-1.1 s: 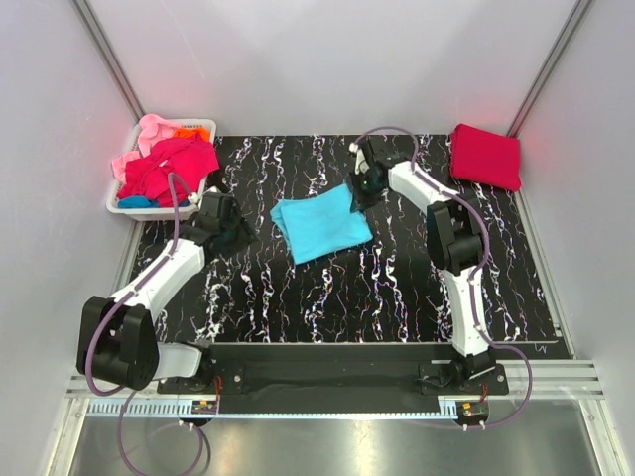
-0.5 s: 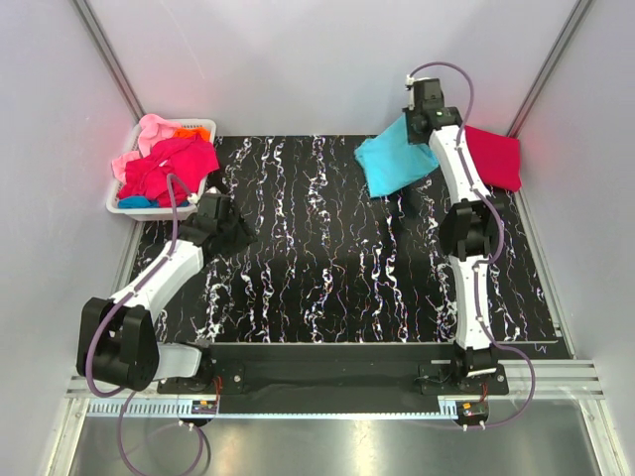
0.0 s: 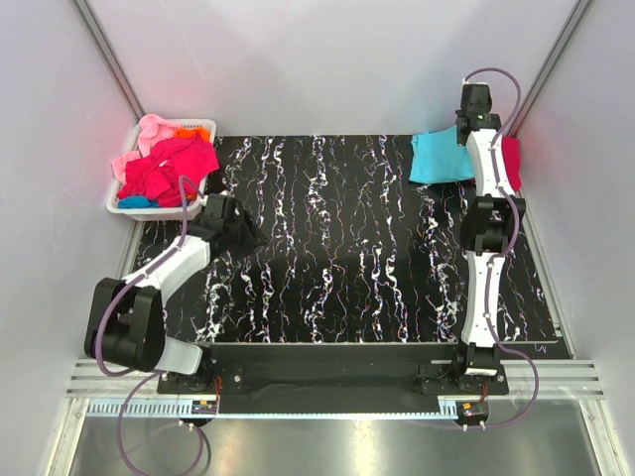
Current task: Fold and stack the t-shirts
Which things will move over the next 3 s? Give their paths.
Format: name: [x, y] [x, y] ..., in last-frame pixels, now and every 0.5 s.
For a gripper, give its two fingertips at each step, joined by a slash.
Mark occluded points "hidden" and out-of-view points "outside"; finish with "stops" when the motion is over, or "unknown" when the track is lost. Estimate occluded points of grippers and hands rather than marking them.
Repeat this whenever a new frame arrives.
folded turquoise t-shirt: [447, 157] [461, 156] [493, 154] [486, 167] stops
robot's left gripper: [254, 250]/[267, 242] [259, 246]/[272, 238] [264, 251]/[277, 244] [266, 253]/[279, 246] [267, 253]/[283, 245] [257, 249]/[285, 239] [254, 252]/[285, 244]
robot's right gripper: [472, 141]/[472, 141] [494, 140]/[494, 140] [527, 132]/[527, 132] [517, 135]/[541, 141] [501, 137]/[527, 145] [397, 180]/[429, 181] [370, 214]/[401, 215]

